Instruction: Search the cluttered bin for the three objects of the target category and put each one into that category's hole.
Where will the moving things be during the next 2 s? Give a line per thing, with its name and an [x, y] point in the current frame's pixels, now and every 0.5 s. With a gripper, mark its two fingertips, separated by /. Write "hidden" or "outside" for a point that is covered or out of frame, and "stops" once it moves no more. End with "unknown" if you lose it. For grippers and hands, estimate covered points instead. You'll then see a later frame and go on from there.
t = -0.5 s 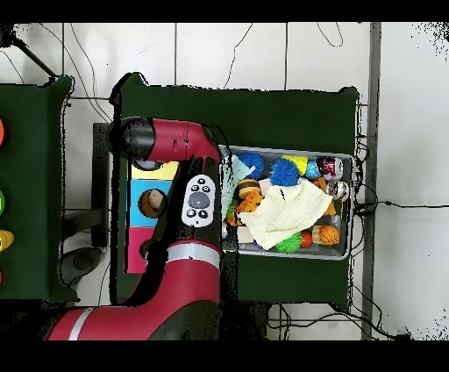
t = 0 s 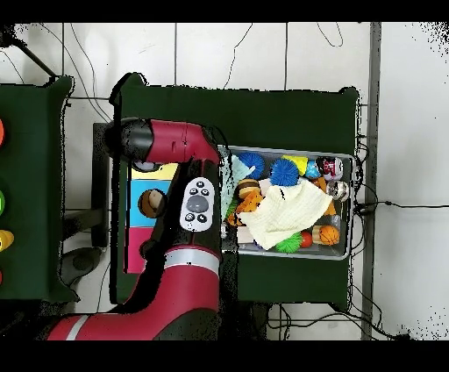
gripper: [164, 151]/[164, 151] [161, 149]/[161, 149] [158, 145]/[158, 145] [157, 135]/[157, 135] [167, 127]/[167, 127]

